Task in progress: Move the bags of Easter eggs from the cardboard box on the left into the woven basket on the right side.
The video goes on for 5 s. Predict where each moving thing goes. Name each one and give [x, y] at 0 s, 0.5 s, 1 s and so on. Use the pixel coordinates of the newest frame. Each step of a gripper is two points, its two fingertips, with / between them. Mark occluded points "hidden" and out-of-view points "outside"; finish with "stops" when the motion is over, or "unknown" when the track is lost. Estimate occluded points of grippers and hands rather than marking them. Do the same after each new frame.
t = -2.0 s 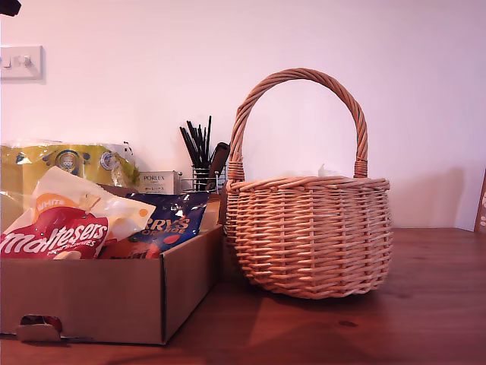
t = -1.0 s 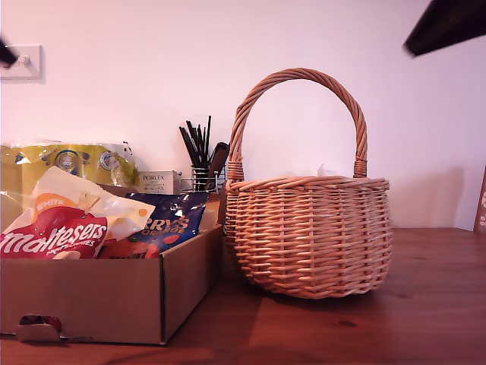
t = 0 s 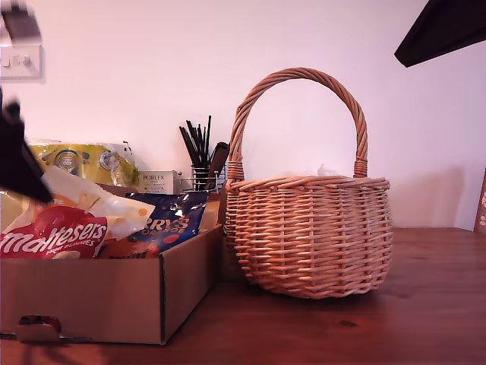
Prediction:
red Maltesers bag: [65, 240] [63, 241] [61, 243] [61, 243] [65, 238] [105, 165] [145, 92] [224, 87] [328, 127] [319, 134] [313, 144]
left gripper: [49, 202]/[52, 198] [41, 211]/[46, 205] [34, 221]/[42, 213] [53, 268]/[59, 262] [56, 257]/[63, 252] [98, 173]/[103, 167] [140, 88]/[142, 83] [220, 80]/[222, 75] [325, 122]/[328, 116] [316, 134]/[321, 128] [307, 137]/[311, 131]
right gripper: [406, 67]/[395, 54] [405, 66]/[394, 54] [405, 66]/[394, 53] [405, 67]/[394, 53] [405, 67]/[394, 53] [404, 67]/[394, 53] [404, 66]/[393, 53] [409, 71]/[398, 59] [418, 80]/[407, 68] [421, 82]/[411, 71] [421, 82]/[411, 71]

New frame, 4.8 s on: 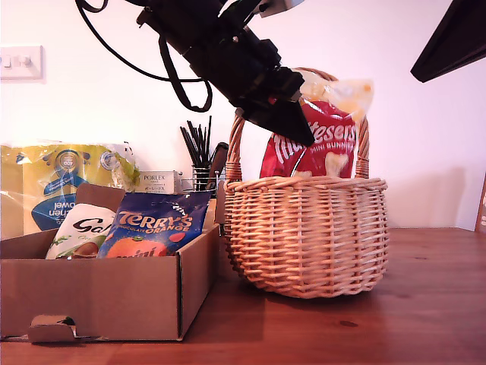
blue Terry's bag: [147, 242] [147, 242] [147, 242] [147, 242] [147, 242] [147, 242] [144, 240] [140, 237] [137, 231] [139, 210] [141, 189]
left gripper: [309, 146]/[314, 140] [304, 124]/[308, 118] [255, 77]/[261, 70] [158, 104]/[163, 98] [134, 161]/[139, 155] [130, 220]/[134, 214] [133, 239]/[138, 233] [138, 249]/[143, 242] [143, 252]/[148, 244] [147, 230]/[152, 222] [151, 209]/[155, 200]
right gripper: [421, 82]/[411, 71] [421, 82]/[411, 71] [415, 76]/[404, 65] [371, 39]/[362, 27] [357, 43]/[348, 30] [353, 58]/[343, 45] stops

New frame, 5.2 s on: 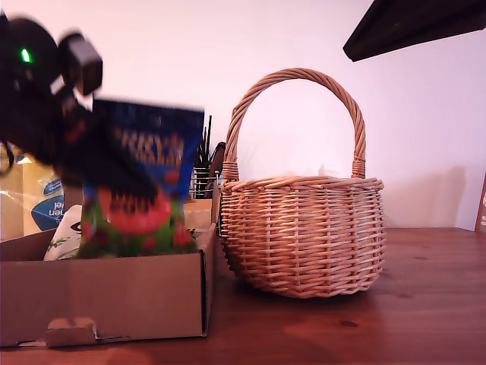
blue Terry's bag: [142, 181] [174, 59] [290, 80] [288, 123] [285, 166] [283, 209] stops
left gripper: [153, 200]/[156, 192] [186, 78]/[190, 71] [301, 97]/[304, 90] [304, 99]/[307, 91] [307, 100]/[310, 93] [310, 101]/[313, 95] [223, 133]/[228, 127] [135, 165]/[143, 159] [114, 192]/[132, 191] [109, 218]/[140, 223] [104, 244]/[148, 255]
right gripper: [352, 62]/[343, 48] [352, 62]/[343, 48] [366, 67]/[355, 54] [370, 63]/[360, 50] [375, 59]/[364, 46] [379, 55]/[369, 42] [366, 70]/[357, 58] [353, 84]/[344, 74] [350, 86]/[341, 75] [348, 85]/[339, 74] [347, 84]/[338, 72]

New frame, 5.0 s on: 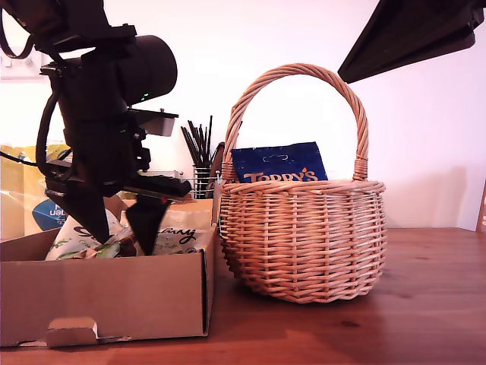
white Galaxy bag: [95, 247] [99, 251] [112, 230] [111, 228] [108, 237] [108, 246] [109, 251] [109, 252] [109, 253] [117, 252] [125, 252]
left gripper: [104, 244]/[148, 255] [121, 244]/[128, 249] [131, 208]/[137, 208] [115, 209]/[121, 207] [108, 227]/[140, 229] [90, 248]/[136, 256] [89, 255]/[130, 264] [97, 253]/[121, 259] [106, 252]/[112, 255] [113, 223]/[119, 224] [120, 195]/[126, 194]
right gripper: [347, 84]/[338, 72] [347, 84]/[338, 72] [347, 84]/[338, 72] [347, 84]/[338, 72] [348, 80]/[339, 68] [347, 79]/[338, 68] [347, 78]/[337, 66] [347, 75]/[338, 63] [348, 73]/[338, 61] stops

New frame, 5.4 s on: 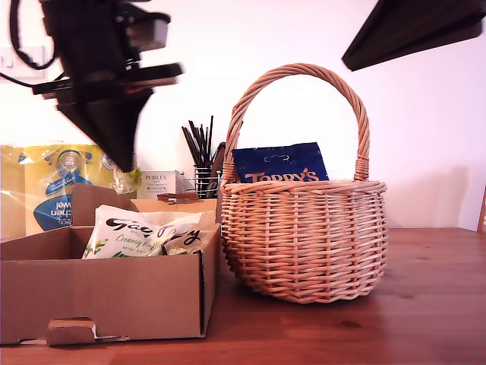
white Galaxy bag: [131, 251] [132, 251] [133, 252] [132, 251] [133, 251] [134, 252] [146, 247] [144, 241] [158, 119] [229, 128] [299, 136]
left gripper: [125, 172]/[131, 170] [105, 130]/[110, 126] [84, 88]/[89, 82] [86, 155]/[91, 148] [108, 207]/[113, 201] [132, 259]/[138, 252] [141, 269]/[147, 263] [135, 266]/[141, 260] [156, 129]/[161, 122] [225, 138]/[230, 131] [295, 148]/[300, 140]
right gripper: [352, 71]/[342, 59] [351, 68]/[341, 55] [351, 65]/[341, 52] [353, 68]/[343, 55] [353, 69]/[344, 56] [354, 69]/[344, 57] [354, 69]/[344, 57] [354, 69]/[344, 57] [354, 69]/[344, 57] [376, 61]/[366, 49] [398, 53]/[388, 40]

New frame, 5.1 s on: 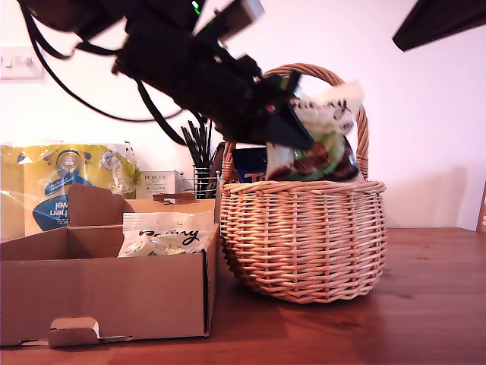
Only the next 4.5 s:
white Galaxy bag: [314, 138] [317, 159] [317, 173] [317, 187] stops
left gripper: [309, 150]/[314, 142] [308, 154]/[315, 147] [297, 129]/[305, 123] [286, 104]/[296, 98] [237, 89]/[244, 83] [135, 140]/[139, 134] [115, 200]/[148, 194] [116, 215]/[164, 210] [107, 264]/[158, 260] [118, 267]/[169, 264]
right gripper: [402, 51]/[393, 39] [408, 54]/[397, 41] [408, 53]/[397, 41] [408, 53]/[397, 40] [391, 54]/[381, 41] [354, 62]/[344, 49] [346, 62]/[337, 50] stops

